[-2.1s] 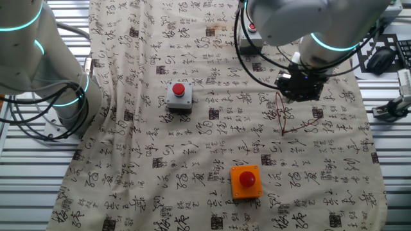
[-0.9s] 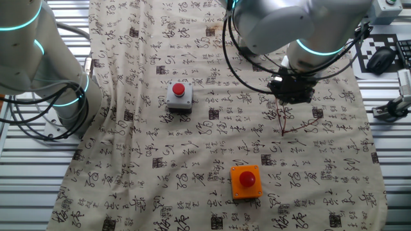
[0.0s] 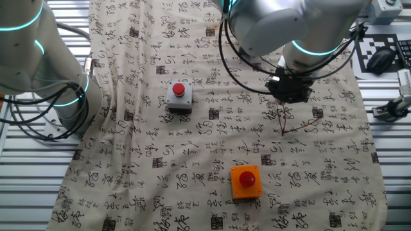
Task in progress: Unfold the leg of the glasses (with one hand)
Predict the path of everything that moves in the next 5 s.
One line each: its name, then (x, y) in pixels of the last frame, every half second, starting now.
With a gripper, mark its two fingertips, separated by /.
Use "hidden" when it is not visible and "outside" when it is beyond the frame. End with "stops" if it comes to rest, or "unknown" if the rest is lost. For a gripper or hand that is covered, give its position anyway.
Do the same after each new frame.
red-framed glasses: (289, 116) (286, 116) (283, 114) (281, 114) stops
gripper: (280, 104)/(280, 104) (276, 104)/(276, 104) (272, 105)/(272, 105) (268, 105)/(268, 105) (267, 102)/(267, 102) (266, 99)/(270, 101) (274, 99)/(274, 99) (273, 96)/(273, 96) (273, 97)/(273, 97) (273, 97)/(273, 97) (276, 106)/(276, 106)

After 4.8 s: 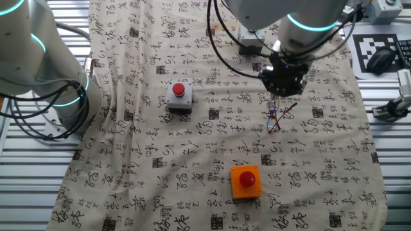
gripper: (274, 101)/(274, 101) (277, 112)/(277, 112) (276, 117)/(276, 117) (275, 117)/(275, 117) (272, 117)/(272, 117) (268, 118)/(268, 118) (272, 106)/(272, 106) (275, 104)/(275, 104) (275, 104)/(276, 105) (273, 109)/(280, 111) (272, 110)/(279, 112)

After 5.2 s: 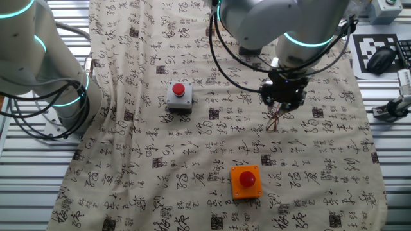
red-framed glasses: (277, 113) (276, 113) (275, 113) (274, 112) (274, 110) (272, 108) (272, 105) (273, 102) (274, 97) (276, 94) (277, 93)
gripper: (271, 111)/(278, 114) (269, 112)/(275, 114) (273, 113)/(273, 113) (273, 111)/(273, 111) (272, 107)/(273, 107) (273, 103)/(273, 103) (275, 101)/(275, 101) (275, 97)/(275, 97) (278, 91)/(279, 91) (280, 87)/(280, 87) (281, 83)/(281, 83)

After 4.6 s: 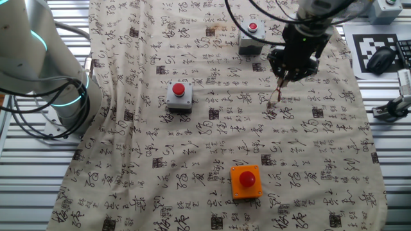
red-framed glasses: (277, 93) (277, 93) (276, 95) (271, 104) (270, 107) (270, 110) (269, 115) (270, 118) (271, 114) (277, 108) (279, 106)
gripper: (280, 86)/(280, 86) (281, 83)/(281, 83) (280, 87)/(281, 87) (272, 96)/(272, 97) (274, 96)/(274, 97) (274, 102)/(274, 102) (271, 108)/(272, 109) (274, 109)/(275, 109) (275, 106)/(275, 106) (273, 104)/(278, 106) (270, 97)/(284, 101)

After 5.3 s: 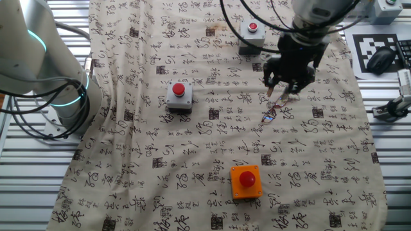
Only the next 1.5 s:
gripper: (270, 95)/(281, 98) (270, 90)/(276, 93) (273, 91)/(273, 91) (278, 103)/(278, 103)

